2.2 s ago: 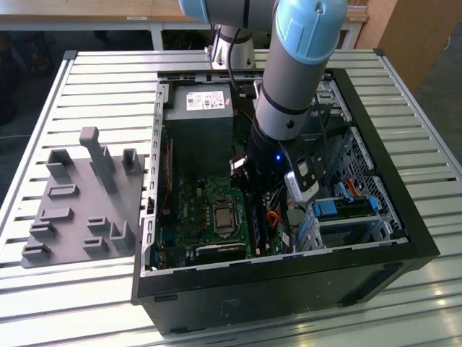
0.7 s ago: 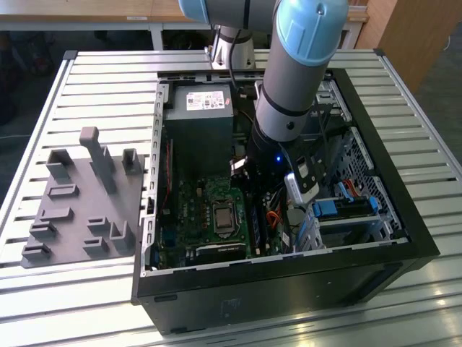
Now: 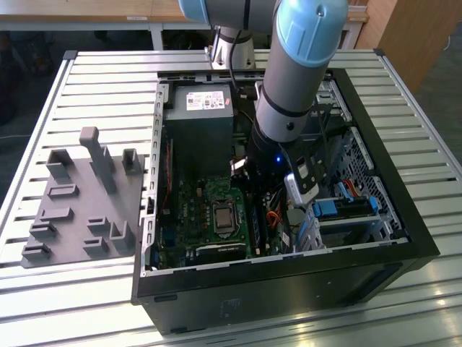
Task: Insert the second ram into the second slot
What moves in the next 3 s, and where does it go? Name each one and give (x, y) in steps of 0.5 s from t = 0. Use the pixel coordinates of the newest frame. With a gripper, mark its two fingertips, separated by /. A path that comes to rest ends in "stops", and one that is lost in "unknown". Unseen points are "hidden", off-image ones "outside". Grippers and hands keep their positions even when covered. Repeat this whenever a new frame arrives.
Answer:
black robot gripper: (250, 205)/(256, 205) (250, 205)/(256, 205) (249, 205)/(257, 204) (246, 205)/(261, 203) (245, 200)/(264, 198) stops

